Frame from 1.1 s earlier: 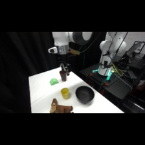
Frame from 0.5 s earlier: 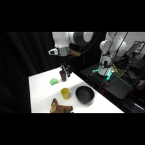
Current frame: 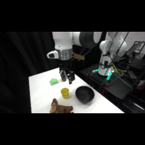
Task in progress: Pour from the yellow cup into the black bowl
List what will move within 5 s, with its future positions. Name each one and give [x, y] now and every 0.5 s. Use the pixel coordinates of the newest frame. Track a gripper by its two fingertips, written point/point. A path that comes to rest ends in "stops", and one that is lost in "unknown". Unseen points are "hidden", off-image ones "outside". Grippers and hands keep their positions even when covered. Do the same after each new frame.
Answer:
yellow cup: [65, 93] [65, 93] [65, 93] [65, 94] [64, 95] [63, 94] [63, 91] [65, 86] [78, 87] [86, 86] [90, 85]
gripper: [64, 77]/[70, 83] [64, 83]/[70, 90] [66, 88]/[71, 95] [65, 92]/[70, 99] [65, 96]/[67, 100] [64, 97]/[64, 98] [63, 93]/[63, 94] [66, 88]/[66, 89] [79, 88]/[80, 89] [95, 88]/[96, 88] [93, 83]/[94, 83]

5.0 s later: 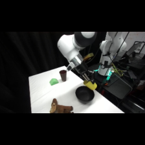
yellow cup: [90, 85] [88, 86] [86, 87] [78, 90] [68, 89] [61, 87] [57, 88] [57, 91] [58, 91] stops
gripper: [93, 83]/[94, 83] [90, 84]/[90, 84] [88, 85]/[89, 85] [80, 90]/[80, 91] [70, 90]/[71, 90] [61, 88]/[61, 88] [56, 91]/[56, 91] [56, 93]/[56, 94] [57, 94]/[57, 94] [57, 93]/[57, 95] [56, 88]/[55, 96]

